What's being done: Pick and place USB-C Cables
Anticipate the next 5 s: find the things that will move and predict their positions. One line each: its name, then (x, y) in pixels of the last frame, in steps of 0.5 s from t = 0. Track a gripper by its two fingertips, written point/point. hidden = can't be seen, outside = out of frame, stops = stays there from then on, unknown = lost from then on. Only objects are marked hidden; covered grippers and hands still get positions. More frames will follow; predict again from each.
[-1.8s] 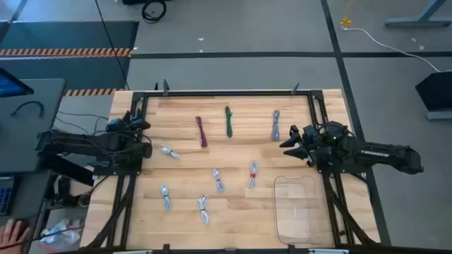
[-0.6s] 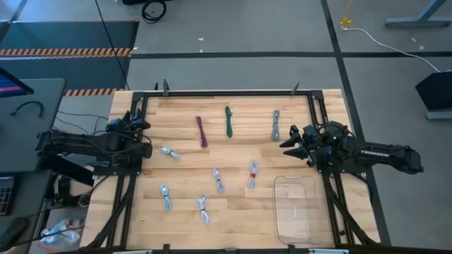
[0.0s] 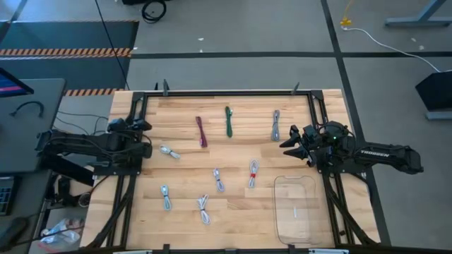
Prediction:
robot's left gripper: (132, 114)/(142, 111) (135, 116)/(145, 113) (150, 111)/(161, 113) (153, 105)/(165, 109) (153, 105)/(164, 109) (156, 109)/(166, 111) (161, 112)/(171, 116) (170, 118)/(178, 125) (185, 123)/(191, 130) (192, 121)/(197, 132) (195, 125)/(201, 134)
robot's right gripper: (283, 152)/(279, 145) (283, 152)/(279, 145) (286, 149)/(282, 142) (289, 148)/(285, 140) (290, 150)/(286, 142) (290, 150)/(286, 142) (292, 150)/(288, 142) (291, 146)/(287, 138) (291, 143)/(288, 135) (294, 134)/(291, 124) (299, 130)/(295, 118)

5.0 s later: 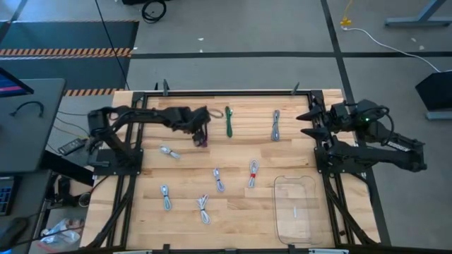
maroon coiled cable: (202, 132) (202, 132) (202, 132) (204, 132) (214, 128) (226, 123) (226, 127) (227, 129) (227, 129) (230, 125) (257, 119)
robot's left gripper: (195, 125)/(201, 134) (193, 121)/(203, 125) (198, 127)/(208, 129) (198, 132)/(207, 134) (210, 126)/(211, 126) (235, 125)/(236, 126) (227, 132)/(227, 133) (223, 131)/(223, 132) (223, 131)/(223, 132) (223, 131)/(223, 133) (222, 126)/(224, 137)
robot's right gripper: (299, 130)/(295, 118) (291, 131)/(287, 119) (290, 133)/(286, 121) (290, 134)/(286, 122) (288, 131)/(286, 121) (278, 123)/(278, 121) (256, 120)/(257, 110) (238, 135)/(235, 121) (221, 135)/(219, 125) (223, 128)/(223, 127) (252, 110)/(252, 109)

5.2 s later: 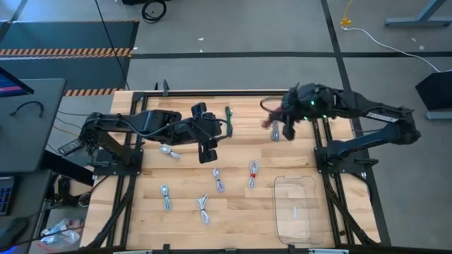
maroon coiled cable: (274, 116) (292, 164) hidden hidden (305, 215) (307, 215) (308, 214) (308, 213) (307, 207) stops
clear plastic container: (297, 210) (297, 210) (297, 210) (297, 210) (297, 210) (298, 211) (302, 212) (307, 212) stops
robot's left gripper: (222, 126)/(224, 136) (221, 124)/(224, 134) (221, 126)/(224, 136) (222, 130)/(224, 140) (221, 129)/(222, 140) (220, 130)/(223, 140) (220, 130)/(223, 139) (218, 131)/(222, 140) (216, 131)/(220, 140) (194, 138)/(198, 146) (219, 125)/(225, 130)
robot's right gripper: (270, 120)/(270, 119) (288, 166)/(288, 165) (296, 190)/(296, 189) (301, 201)/(301, 201) (300, 214)/(301, 214) (305, 210)/(306, 210) (305, 209)/(306, 209) (302, 209)/(307, 206) (289, 212)/(293, 208) (277, 215)/(275, 207) (274, 210)/(272, 201)

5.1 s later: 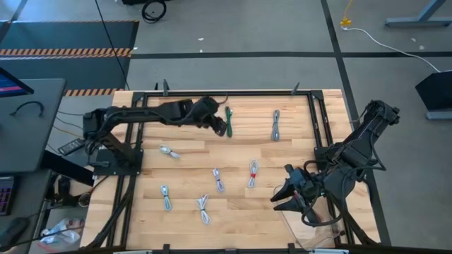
green coiled cable: (229, 121) (229, 121) (229, 121) hidden (234, 119) (228, 121) (218, 125) (194, 143) (194, 146) (194, 147) (201, 147)
robot's left gripper: (219, 121)/(225, 125) (226, 119)/(231, 123) (224, 124)/(230, 127) (227, 124)/(232, 127) (228, 126)/(233, 128) (227, 129)/(227, 130) (208, 133)/(208, 133) (187, 150)/(187, 151) (186, 153)/(186, 153) (187, 153)/(187, 154) (194, 152)/(194, 152)
robot's right gripper: (274, 210)/(272, 202) (271, 194)/(269, 185) (278, 180)/(275, 171) (279, 181)/(275, 172) (279, 181)/(275, 172) (278, 179)/(275, 170) (257, 173)/(256, 164) (214, 167)/(214, 156) (199, 156)/(198, 142) (203, 145)/(200, 131) (207, 146)/(203, 134)

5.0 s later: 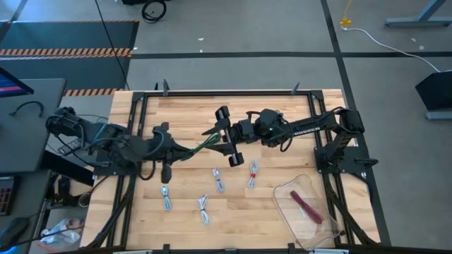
green coiled cable: (201, 147) (205, 147) (210, 144) (263, 148) (292, 186) (311, 222) (317, 222) (316, 219) (313, 219) (309, 219) (306, 219)
robot's left gripper: (194, 152)/(194, 152) (197, 153)/(197, 153) (198, 154)/(198, 160) (199, 160)/(197, 168) stops
robot's right gripper: (207, 146)/(203, 134) (204, 147)/(202, 142) (205, 142)/(204, 141) (257, 138)/(257, 138) (291, 185)/(291, 184) (302, 219)/(302, 218) (310, 214)/(311, 214) (308, 212)/(308, 211) (306, 212)/(306, 211) (306, 212)/(307, 212) (301, 215)/(305, 210)

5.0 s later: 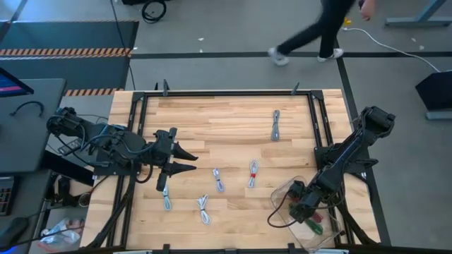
robot's left gripper: (198, 160)/(197, 168) (197, 154)/(197, 162) (189, 152)/(191, 159) (178, 155)/(179, 161) (171, 156)/(172, 161) (174, 152)/(174, 157) (175, 151)/(175, 156) (175, 153)/(175, 155) (201, 162)/(202, 164) (211, 181)/(211, 183) (213, 182)/(213, 184)
robot's right gripper: (301, 215)/(305, 210) (282, 218)/(285, 213) (260, 212)/(259, 204) (259, 212)/(257, 204) (260, 219)/(257, 211) (260, 219)/(256, 210) (259, 219)/(255, 211) (259, 219)/(255, 211) (254, 211)/(252, 203) (245, 199)/(243, 191) (214, 186)/(214, 177)

